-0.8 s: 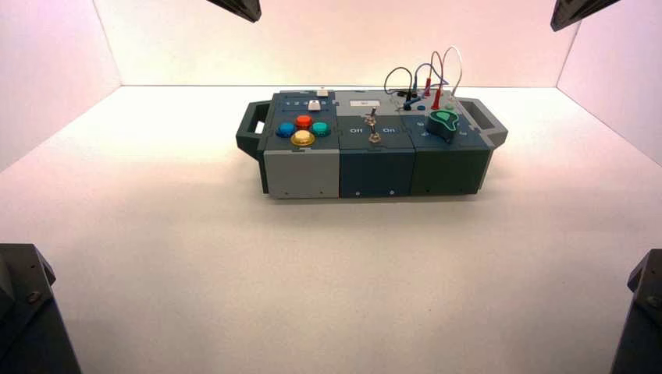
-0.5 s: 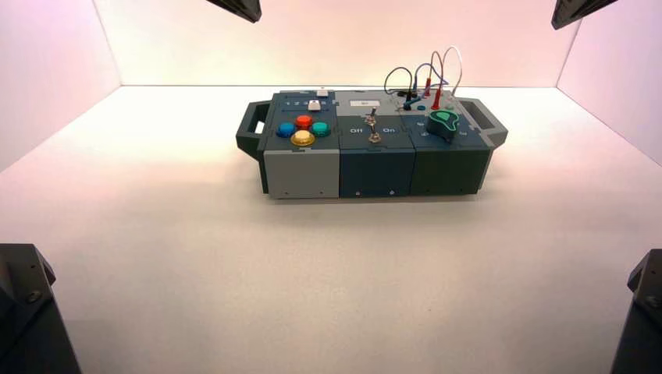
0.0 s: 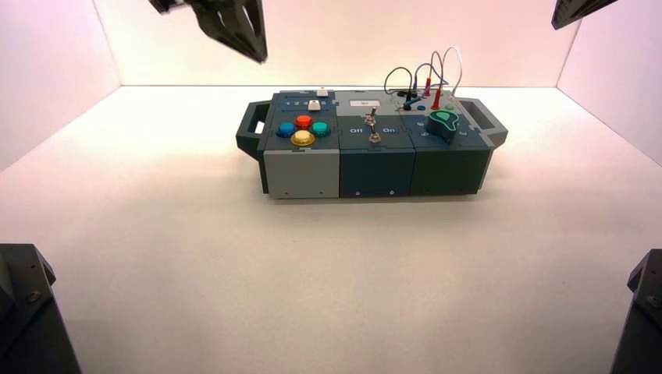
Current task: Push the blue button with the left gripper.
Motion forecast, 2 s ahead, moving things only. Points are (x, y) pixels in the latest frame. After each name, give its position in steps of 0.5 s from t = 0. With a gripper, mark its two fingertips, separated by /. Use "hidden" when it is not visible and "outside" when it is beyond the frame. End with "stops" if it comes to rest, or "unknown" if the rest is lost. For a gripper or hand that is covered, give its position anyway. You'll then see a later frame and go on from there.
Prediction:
robot's left gripper: (255, 54)/(256, 54) (272, 84)/(272, 84) (275, 110)/(276, 110) (279, 119)/(279, 119) (280, 120)/(280, 120)

